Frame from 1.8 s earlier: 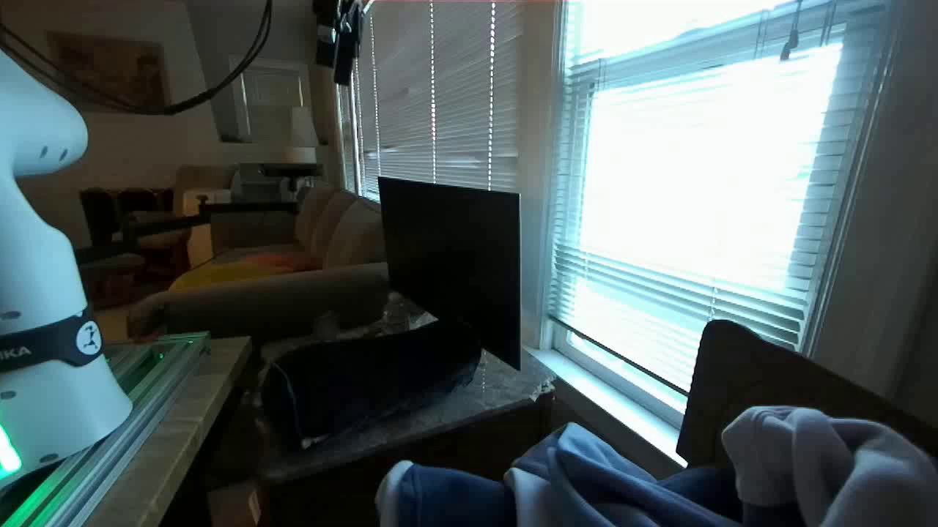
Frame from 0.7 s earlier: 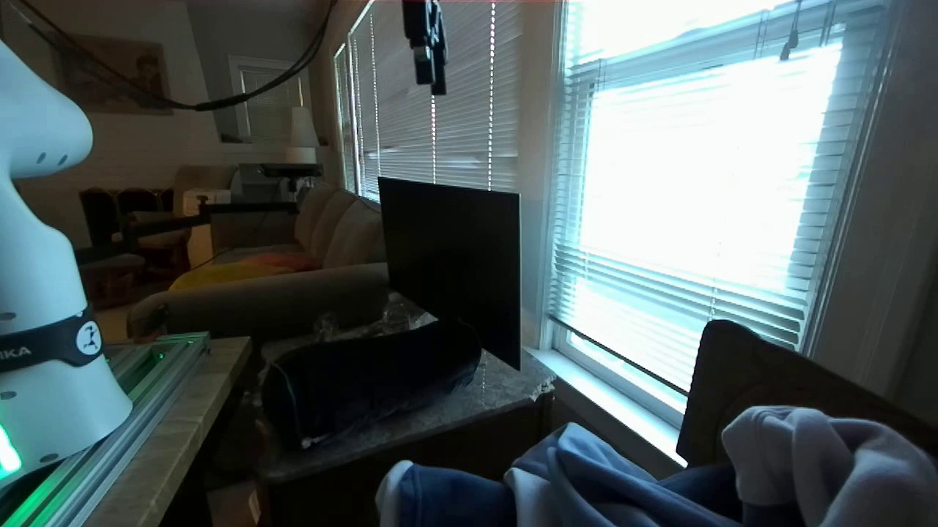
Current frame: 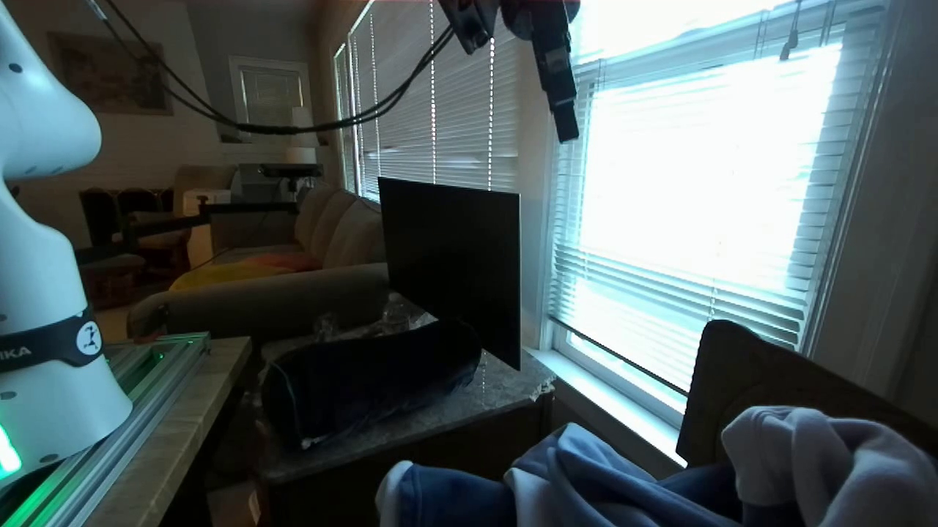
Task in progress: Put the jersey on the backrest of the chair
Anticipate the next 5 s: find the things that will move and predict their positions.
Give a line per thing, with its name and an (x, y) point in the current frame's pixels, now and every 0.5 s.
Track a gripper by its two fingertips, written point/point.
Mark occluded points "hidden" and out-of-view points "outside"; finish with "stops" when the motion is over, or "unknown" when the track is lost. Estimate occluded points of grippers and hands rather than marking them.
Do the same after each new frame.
blue and white jersey: (709, 492) (709, 492) (709, 492) (709, 492) (709, 492) (709, 492) (709, 492) (717, 491) (740, 478) (761, 461) (742, 383)
gripper: (567, 99)/(572, 137) (640, 168)/(629, 214) (732, 244)/(693, 278) (735, 244)/(696, 279) (783, 286)/(727, 307) (815, 365)/(738, 368) (833, 410)/(746, 402) (850, 448)/(785, 437) (845, 408)/(833, 407) (809, 334)/(803, 335) (748, 131)/(744, 136)

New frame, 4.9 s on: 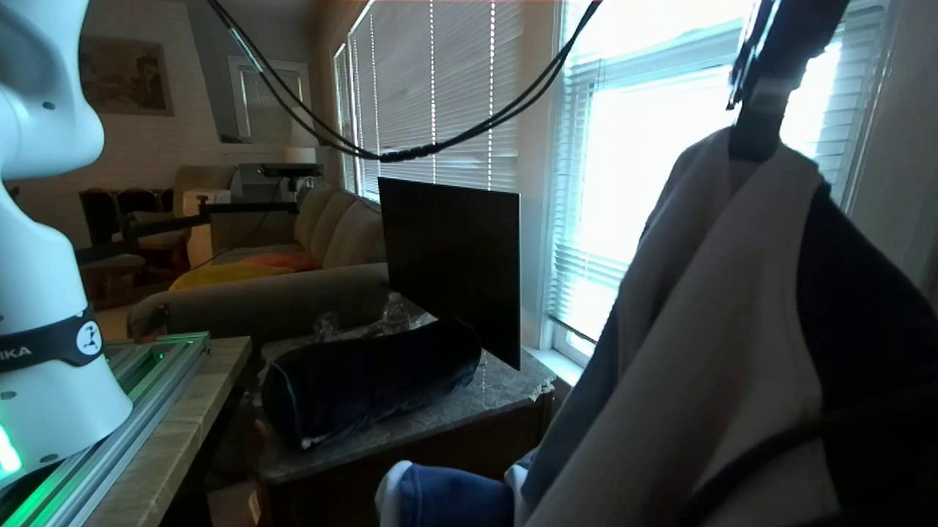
blue and white jersey: (742, 388) (747, 350) (755, 327) (769, 354) (775, 397) (769, 430) (764, 444) (758, 450) stops
gripper: (752, 162)/(748, 166) outside outside outside outside outside outside outside outside outside outside/(937, 348)

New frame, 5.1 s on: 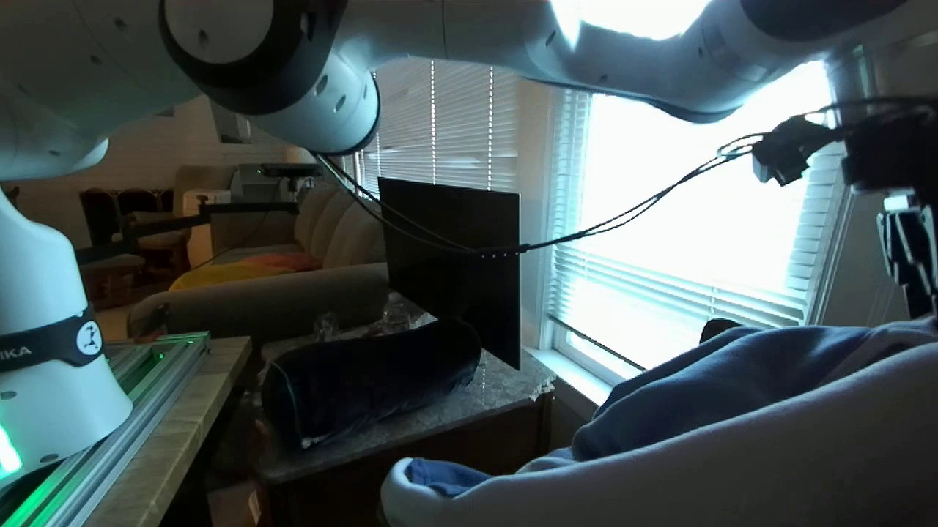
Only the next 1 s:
gripper: outside/(935, 332) (935, 163)/(902, 189) (859, 97)/(829, 149)

